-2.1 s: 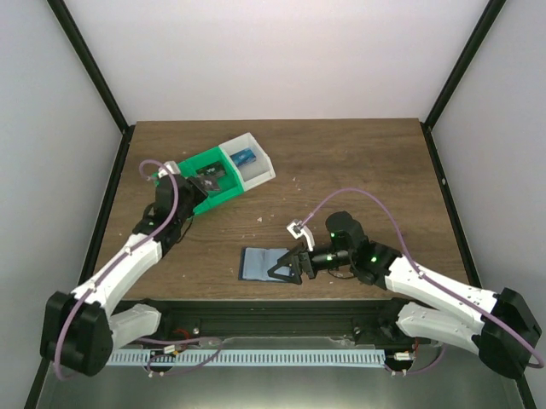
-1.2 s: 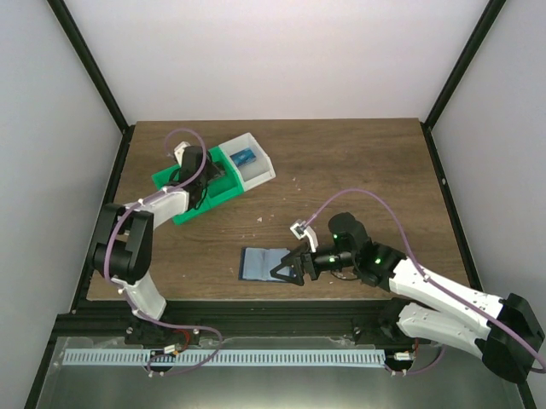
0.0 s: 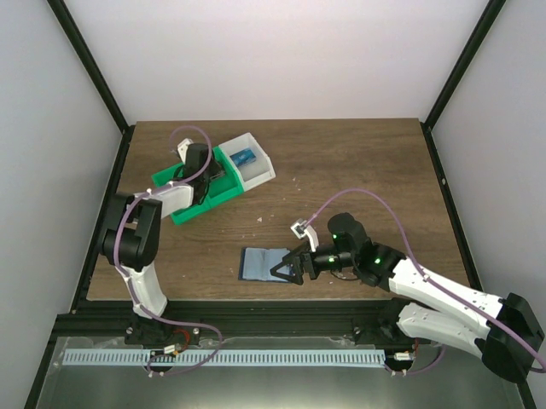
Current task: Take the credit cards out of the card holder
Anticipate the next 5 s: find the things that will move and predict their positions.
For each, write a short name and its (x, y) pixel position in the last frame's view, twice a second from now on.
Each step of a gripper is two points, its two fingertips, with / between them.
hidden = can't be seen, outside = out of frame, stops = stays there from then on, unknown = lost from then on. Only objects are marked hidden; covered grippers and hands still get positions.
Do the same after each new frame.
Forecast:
robot's left gripper: (204, 158)/(204, 158) (204, 160)/(204, 160) (202, 160)/(206, 157) (197, 158)/(210, 150) (213, 174)/(227, 168) (233, 225)/(242, 223) (239, 245)/(246, 241) (239, 252)/(246, 248) stops
robot's right gripper: (271, 271)/(283, 260) (271, 271)/(283, 259) (271, 270)/(283, 259) (271, 269)/(285, 259) (274, 264)/(292, 257) (273, 263)/(286, 262) (275, 271)/(286, 271) (270, 265)/(278, 265) (279, 265)/(284, 264) (272, 260)/(278, 259) (270, 265)/(275, 264)

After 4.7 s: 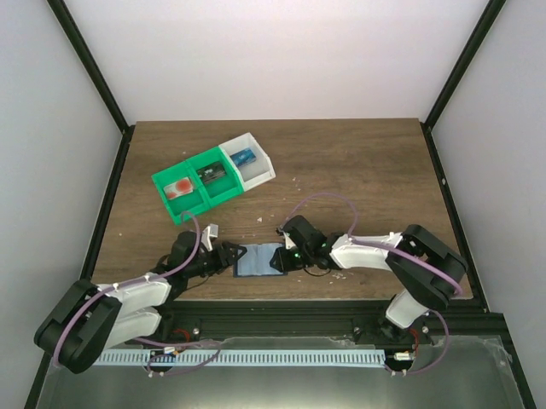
robot's left gripper: (240, 254)/(246, 249) (240, 256)/(247, 251) (243, 255)/(250, 250) (252, 257)/(259, 252) (246, 253)/(255, 247) (238, 255)/(246, 247) (241, 258)/(248, 251) (242, 258)/(249, 251) (242, 259)/(249, 252) (247, 260)/(254, 253) (252, 257)/(258, 251)
robot's right gripper: (271, 265)/(276, 264) (270, 265)/(275, 264) (270, 265)/(275, 264) (270, 265)/(275, 264) (271, 265)/(276, 264) (254, 254)/(259, 254) (255, 261)/(260, 261) (258, 261)/(260, 261) (257, 263)/(259, 263) (257, 263)/(259, 263) (260, 265)/(264, 265)

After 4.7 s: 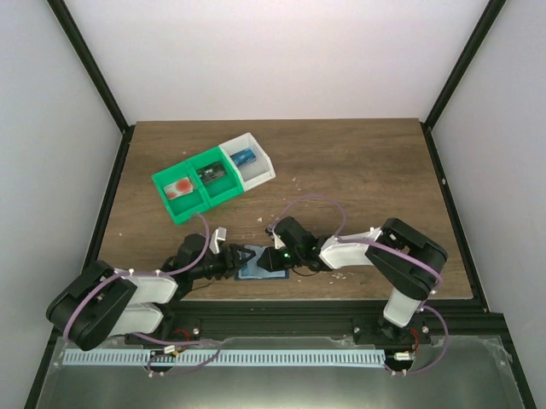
robot's left gripper: (249, 260)/(255, 253) (253, 257)/(259, 251) (255, 258)/(261, 251) (262, 256)/(268, 250) (273, 256)/(278, 250) (256, 253)/(261, 248) (247, 258)/(250, 255) (250, 260)/(251, 259) stops
robot's right gripper: (258, 264)/(261, 264) (261, 265)/(267, 265) (264, 262)/(270, 262) (277, 253)/(284, 252) (281, 247)/(288, 246) (276, 253)/(282, 252) (263, 259)/(268, 258) stops

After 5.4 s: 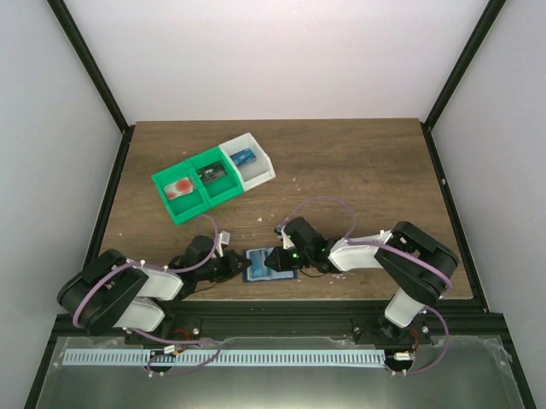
blue credit card: (258, 264) (259, 263) (262, 262) (267, 261) (271, 250) (276, 240) (281, 230) (273, 232) (269, 233) stops
robot's left gripper: (252, 261)/(252, 261) (251, 261)/(251, 261) (251, 261)/(251, 261) (251, 261)/(251, 261) (250, 257)/(255, 255) (255, 232)/(263, 232) (259, 235)/(265, 243) (262, 239)/(267, 248) (261, 242)/(263, 245) stops
robot's right gripper: (265, 263)/(267, 263) (266, 262)/(267, 262) (270, 261)/(270, 261) (274, 259)/(274, 259) (282, 253)/(282, 253) (286, 242)/(286, 242) (287, 229)/(287, 229) (277, 231)/(277, 231) stops

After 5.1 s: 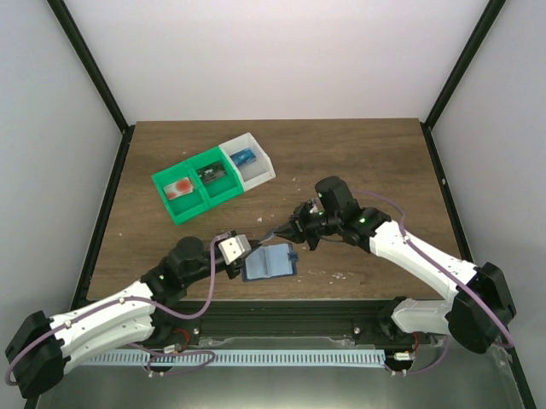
blue credit card: (268, 236) (265, 231) (244, 205) (231, 168) (236, 161) (241, 158) stops
robot's left gripper: (261, 244)/(261, 244) (254, 237)/(254, 237) (236, 213)/(236, 213) (223, 174)/(223, 174) (226, 165)/(226, 165) (233, 149)/(233, 149) (235, 152)/(235, 152) (236, 150)/(236, 150) stops
robot's right gripper: (275, 232)/(275, 232) (276, 229)/(285, 247) (284, 232)/(298, 248) (282, 240)/(298, 244) (284, 241)/(302, 242) (285, 239)/(303, 240) (287, 235)/(306, 236) stops

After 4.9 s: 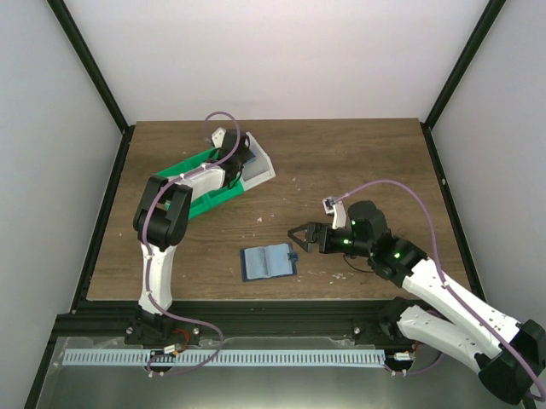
robot's left gripper: (237, 149)/(238, 148) (235, 149)/(242, 144) (234, 149)/(243, 141) (230, 148)/(242, 138) (233, 155)/(247, 148) (235, 205)/(246, 203) (241, 243)/(249, 241) (243, 250)/(250, 246) stops
robot's right gripper: (289, 233)/(309, 233) (289, 233)/(310, 234) (289, 233)/(309, 234) (289, 233)/(309, 235) (291, 236)/(312, 237) (292, 242)/(311, 241) (292, 252)/(302, 253) (286, 265)/(295, 266) (283, 267)/(287, 267) (288, 264)/(291, 264) (274, 260)/(280, 260)

